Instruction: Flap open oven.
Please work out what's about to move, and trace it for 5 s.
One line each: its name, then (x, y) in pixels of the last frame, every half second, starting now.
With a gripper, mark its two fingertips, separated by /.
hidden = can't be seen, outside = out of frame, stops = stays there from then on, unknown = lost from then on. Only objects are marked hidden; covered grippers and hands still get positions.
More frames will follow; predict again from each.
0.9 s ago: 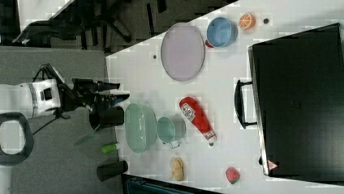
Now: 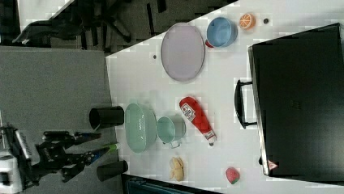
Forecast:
oven door with black handle: (252, 104) (252, 104) (252, 104) (252, 104) (252, 104) (252, 104) (252, 104) (251, 104) (248, 103) (244, 103) (242, 102)
robot gripper: (101, 136)/(110, 148) (121, 129)/(128, 138) (141, 123)/(147, 127) (173, 117)/(177, 120) (204, 113)/(209, 117) (235, 110)/(239, 113) (244, 108)/(246, 111) (252, 106)/(251, 109) (243, 105)/(242, 108) (234, 104)/(234, 106) (228, 103)/(228, 106)

